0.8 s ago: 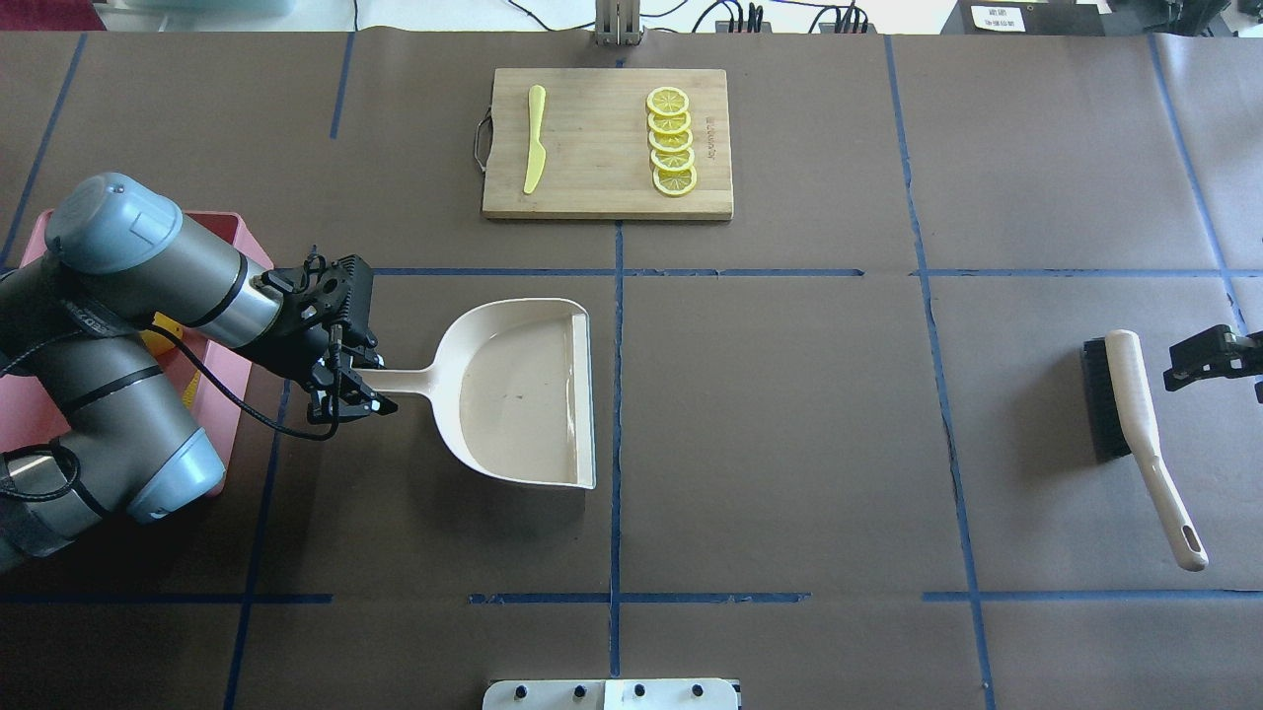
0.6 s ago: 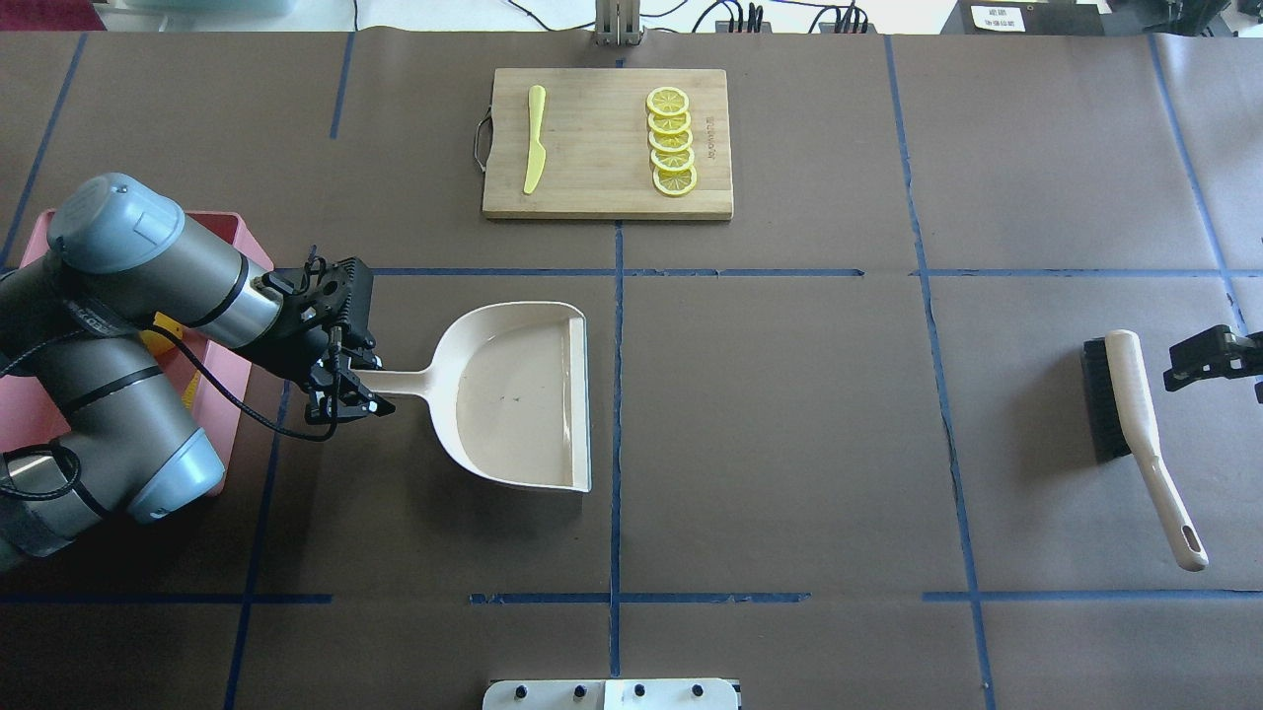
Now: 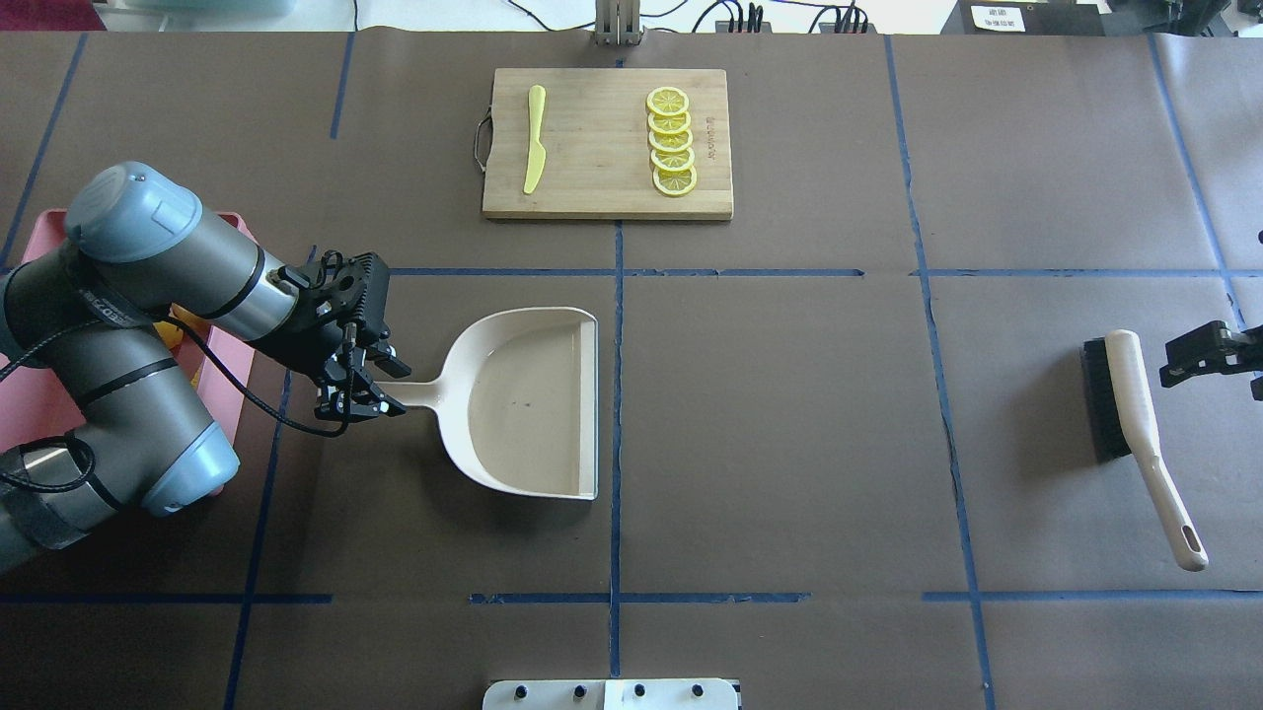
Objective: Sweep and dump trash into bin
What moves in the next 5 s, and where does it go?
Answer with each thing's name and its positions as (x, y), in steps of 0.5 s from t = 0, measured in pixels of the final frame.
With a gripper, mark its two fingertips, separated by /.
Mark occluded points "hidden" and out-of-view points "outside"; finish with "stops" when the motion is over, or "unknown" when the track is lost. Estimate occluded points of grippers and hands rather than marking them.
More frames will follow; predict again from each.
robot's left gripper: (406, 376)/(401, 407) (392, 344)/(384, 413) (352, 314)/(353, 384) (208, 252)/(233, 315) (12, 225)/(76, 263) outside outside outside outside outside outside
robot's right gripper: (1161, 385)/(1245, 396) (1159, 382)/(1242, 394) (1168, 375)/(1252, 387) (1235, 362)/outside outside outside outside outside outside outside outside

